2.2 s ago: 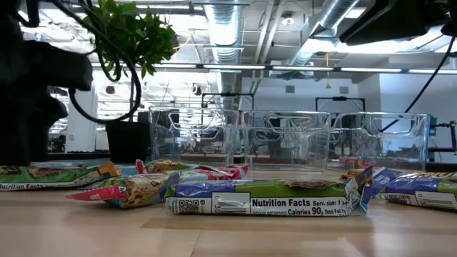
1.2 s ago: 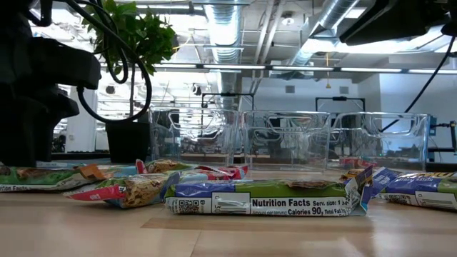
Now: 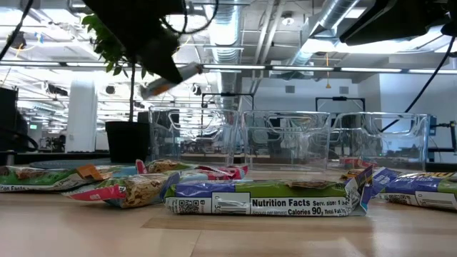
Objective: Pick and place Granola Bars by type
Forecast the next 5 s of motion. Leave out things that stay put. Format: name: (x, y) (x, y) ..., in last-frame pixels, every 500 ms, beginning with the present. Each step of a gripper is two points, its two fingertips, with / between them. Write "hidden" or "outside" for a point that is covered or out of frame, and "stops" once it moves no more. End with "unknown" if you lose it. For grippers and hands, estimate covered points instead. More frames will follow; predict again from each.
light blue granola bar: (171, 80) (200, 99) (198, 111) (203, 160) stops
robot's left gripper: (178, 80)/(183, 84) (201, 104)/(207, 105) (195, 112)/(202, 113) (198, 113)/(205, 114) (201, 88)/(203, 91) (163, 97)/(154, 106) (170, 100)/(164, 111) (183, 109)/(177, 118) (183, 110)/(178, 119) stops
robot's right gripper: (346, 43)/(341, 40) (337, 49)/(334, 46) (328, 63)/(325, 61) (328, 65)/(325, 63) (333, 68)/(330, 68) (376, 75)/(372, 83) outside outside outside outside outside

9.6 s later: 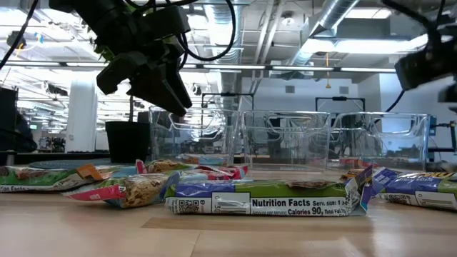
green and purple granola bar: hidden (423, 121) (344, 104) (280, 98) (274, 134) (273, 155) (271, 162) stops
robot's left gripper: (192, 108)/(186, 115) (192, 108)/(186, 115) (185, 113)/(179, 120) (167, 123)/(161, 130) (148, 132)/(140, 141) (146, 133)/(138, 141) (145, 133)/(138, 141) (148, 131)/(141, 140) (162, 130)/(153, 135) (158, 130)/(149, 132) (155, 127)/(144, 126)
robot's right gripper: outside (424, 130)/(416, 126) (304, 91)/(309, 89) (263, 90)/(270, 90) (262, 132)/(269, 132) (264, 152)/(270, 151) (260, 152)/(270, 150) (263, 83)/(272, 84) (317, 4)/(319, 4) outside outside

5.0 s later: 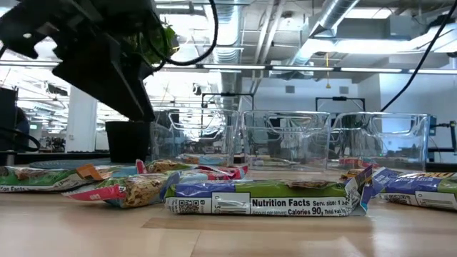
light blue granola bar: (139, 175) (139, 175) (139, 175) (139, 175) (138, 174) (139, 174) (141, 174) (142, 174) (148, 162) (153, 157) (155, 163)
robot's left gripper: (155, 127)/(144, 126) (142, 173)/(128, 182) (148, 153)/(134, 162) (133, 166)/(127, 174) (134, 168)/(121, 180) (143, 176)/(133, 184) (137, 183)/(124, 189) (137, 185)/(129, 188) (151, 165)/(144, 169) (163, 142)/(157, 145) (166, 152)/(157, 157)
robot's right gripper: outside outside outside outside outside (379, 2)/outside (372, 12)/(371, 7) stops

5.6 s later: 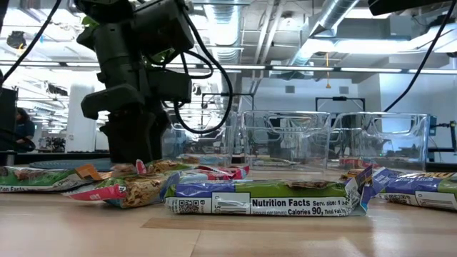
light blue granola bar: (157, 171) (157, 171) (157, 171) (156, 170) (152, 169) (160, 153) (182, 113) (202, 84) (207, 103) (207, 122) (205, 152)
robot's left gripper: (159, 178)/(150, 182) (159, 179)/(150, 183) (156, 180)/(152, 183) (155, 179)/(151, 181) (152, 177)/(148, 178) (152, 174)/(147, 177) (173, 126)/(169, 127) (201, 86)/(200, 89) (197, 109)/(199, 111) (200, 120)/(202, 121) (200, 117)/(203, 120)

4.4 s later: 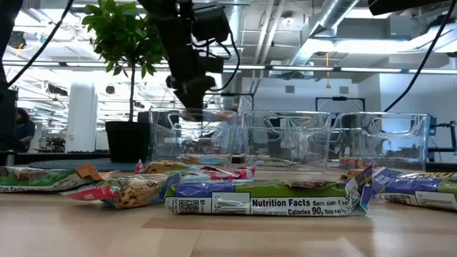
light blue granola bar: (208, 116) (205, 146) (204, 157) stops
green and purple granola bar: (424, 191) (424, 191) (424, 191) (424, 191) (424, 191) (424, 191) (424, 191) (425, 191) (429, 191) (434, 192) (444, 193)
robot's left gripper: (199, 120)/(200, 121) (200, 117)/(203, 120) (193, 95)/(195, 99) (169, 55)/(170, 58) (149, 71)/(146, 74) (145, 73)/(141, 77) stops
robot's right gripper: (372, 12)/(371, 7) (372, 12)/(371, 7) (372, 12)/(371, 8) (356, 34)/(357, 31) (360, 82)/(361, 81) (354, 91)/(356, 91) (371, 118)/(376, 117) (400, 148)/(401, 146) outside/(444, 167) outside outside

